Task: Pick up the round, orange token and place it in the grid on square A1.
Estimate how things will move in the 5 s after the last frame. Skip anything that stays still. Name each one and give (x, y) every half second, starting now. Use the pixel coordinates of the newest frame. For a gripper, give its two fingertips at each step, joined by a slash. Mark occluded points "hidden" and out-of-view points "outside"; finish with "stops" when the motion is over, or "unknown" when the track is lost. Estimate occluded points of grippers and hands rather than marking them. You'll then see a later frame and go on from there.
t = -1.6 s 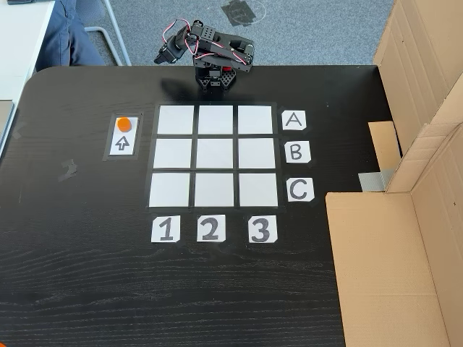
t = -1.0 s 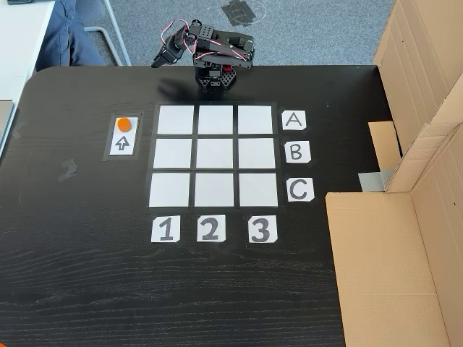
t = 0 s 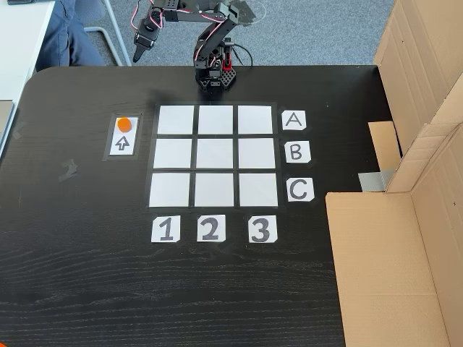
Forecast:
gripper: (137, 54)/(135, 61) (125, 70)/(125, 79) (122, 86)/(124, 100) (121, 101)/(124, 116) (121, 112)/(124, 128) (122, 116)/(124, 132) (125, 120)/(128, 136) (121, 120)/(124, 135) stops

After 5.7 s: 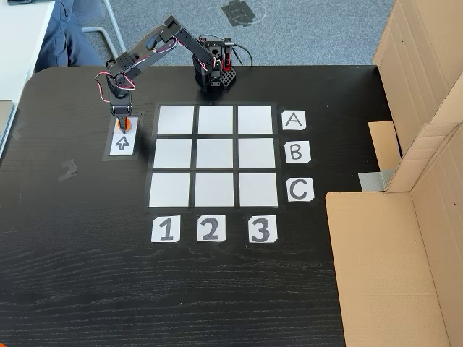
round orange token: (124, 125) (120, 120) (112, 99) (117, 74) (148, 80) (165, 93) (169, 103) (172, 108) (174, 112) stops
gripper: (125, 122)/(125, 133) (122, 120)/(122, 128) (114, 101)/(113, 109) (114, 74)/(113, 81) (147, 79)/(148, 86) (167, 92)/(170, 100) (167, 102)/(171, 110) (172, 109)/(176, 116) (173, 111)/(178, 118) (172, 112)/(177, 119) (172, 112)/(181, 125)

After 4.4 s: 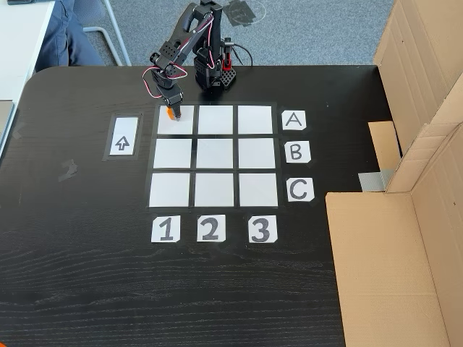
gripper: (172, 112)/(177, 119) (173, 112)/(181, 124) (155, 110)/(163, 125) (117, 72)/(117, 87) (123, 37)/(119, 47) (149, 43)/(145, 50) (157, 57)/(154, 62) (157, 62)/(156, 64) stops

